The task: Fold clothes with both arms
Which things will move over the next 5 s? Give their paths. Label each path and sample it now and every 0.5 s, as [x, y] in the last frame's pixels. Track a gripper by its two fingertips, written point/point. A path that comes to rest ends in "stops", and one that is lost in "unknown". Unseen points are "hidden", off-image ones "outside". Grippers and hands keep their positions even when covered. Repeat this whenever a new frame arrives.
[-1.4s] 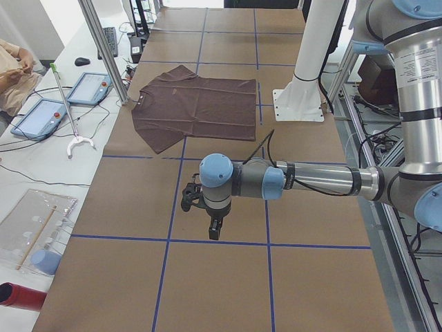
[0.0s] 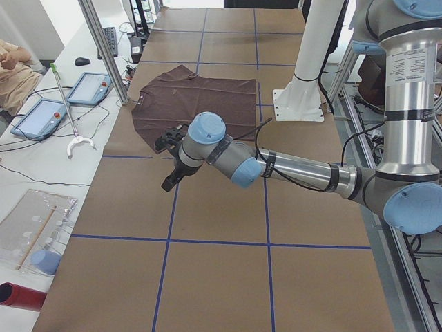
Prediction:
robot's left gripper: [170, 190]/[187, 174] [161, 178]/[179, 163] stops
robot's right gripper: outside outside [190, 17]/[191, 14] [180, 51]/[183, 47] [182, 62]/[184, 58] [181, 66]/[183, 62] [180, 67]/[182, 63] [180, 67]/[181, 64] [180, 66]/[181, 66] [176, 68]/[176, 68] [176, 78]/[176, 78]

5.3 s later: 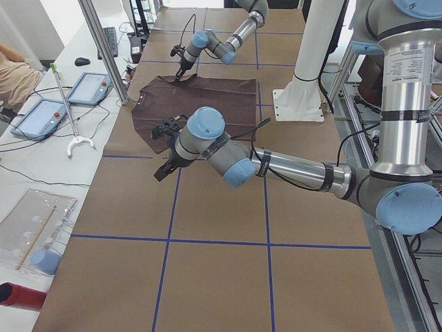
robot's left gripper: [160, 177]/[179, 162] [160, 177]/[179, 162] [160, 177]/[179, 162] [159, 167]/[178, 154] [160, 154]/[172, 140] [157, 144]/[161, 137] [153, 149]/[156, 142] [154, 152]/[156, 147] [155, 154]/[156, 148] [156, 154]/[157, 149] [157, 151]/[157, 151]
robot's right gripper: [177, 81]/[177, 81] [175, 83]/[175, 82] [173, 82]/[173, 82] [167, 72]/[172, 67] [178, 41]/[180, 34] [190, 18]/[189, 13] [193, 12]/[192, 7] stops

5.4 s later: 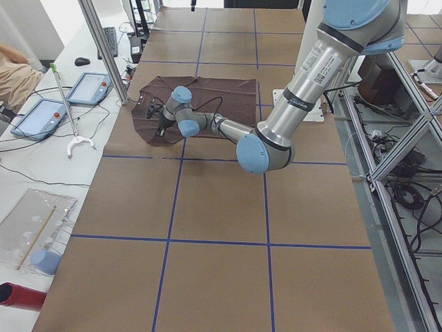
robot's left gripper: [157, 136]/[157, 136] [166, 113]/[166, 113] [169, 114]/[169, 113] [175, 113]/[178, 102] [196, 113]/[200, 100] [228, 123]/[230, 109] [250, 134]/[249, 126] [252, 140]/[251, 132] [253, 142]/[252, 135] [253, 140]/[252, 136] [253, 135]/[253, 135]
robot's right gripper: [193, 12]/[192, 7] [192, 12]/[192, 7] [192, 12]/[192, 7] [195, 19]/[196, 14] [213, 40]/[217, 35] [241, 60]/[244, 56] [251, 64]/[254, 60] stops

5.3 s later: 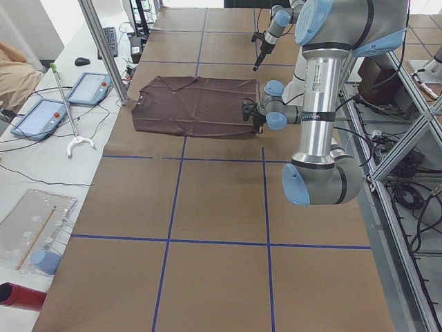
dark brown T-shirt: [195, 107] [195, 107] [195, 107] [195, 107] [195, 107] [195, 107] [196, 106] [196, 105] [197, 104] [213, 103] [212, 107]
robot's left gripper: [253, 133]/[253, 132] [253, 130]/[253, 129] [253, 128]/[253, 127] [253, 127]/[253, 127] [253, 128]/[253, 127] [253, 128]/[253, 127] [253, 127]/[253, 127] [253, 126]/[253, 126] [257, 119]/[257, 119] [271, 94]/[271, 94] [263, 92]/[263, 92]
robot's right gripper: [254, 71]/[257, 65] [254, 78]/[257, 73] [254, 81]/[256, 77] [255, 82]/[257, 78] [254, 82]/[256, 78] [253, 82]/[255, 79] [253, 82]/[254, 79] [253, 81]/[253, 81] [253, 75]/[253, 75] [263, 54]/[263, 54] [258, 48]/[258, 48]

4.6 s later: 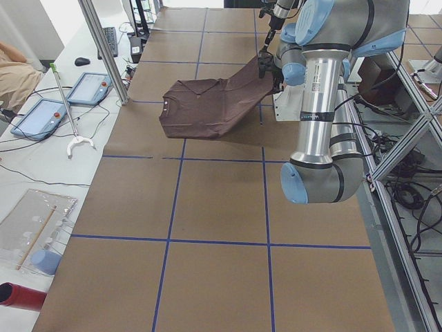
dark brown T-shirt: [215, 102] [212, 107] [207, 108] [203, 109] [200, 110] stops
robot's left gripper: [273, 92]/[273, 91] [257, 93]/[257, 93] [218, 98]/[218, 98] [193, 111]/[193, 110] [179, 124]/[179, 124] [174, 130]/[174, 130] [174, 132]/[174, 132] [181, 132]/[185, 122] [205, 137]/[206, 127] [217, 139]/[217, 132] [221, 139]/[221, 133]
robot's right gripper: [264, 51]/[264, 51] [255, 49]/[255, 49] [230, 47]/[230, 47] [207, 58]/[207, 58] [193, 71]/[193, 71] [189, 75]/[189, 75] [188, 76]/[190, 75] [189, 77]/[194, 71] stops

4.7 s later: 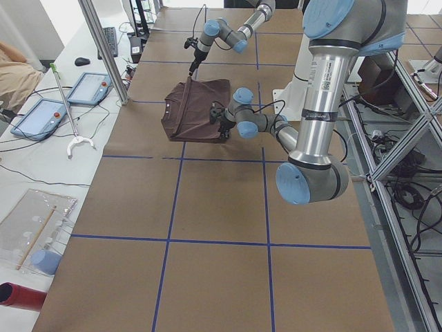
dark brown T-shirt: [198, 111] [198, 112] [198, 112] [192, 115] [178, 122] [170, 126] stops
robot's left gripper: [220, 139]/[219, 132] [221, 138]/[221, 135] [221, 140]/[221, 140] [192, 146]/[192, 146] [146, 148]/[146, 148] [134, 149]/[135, 147] [138, 139]/[146, 128] [145, 137]/[153, 125] stops
robot's right gripper: [190, 76]/[196, 69] [190, 76]/[196, 69] [191, 76]/[196, 69] [191, 76]/[196, 69] [190, 76]/[196, 69] [191, 76]/[196, 70] [188, 86]/[195, 80] [189, 97]/[194, 91] [191, 99]/[196, 93] [193, 100]/[196, 94] [194, 99]/[195, 98]

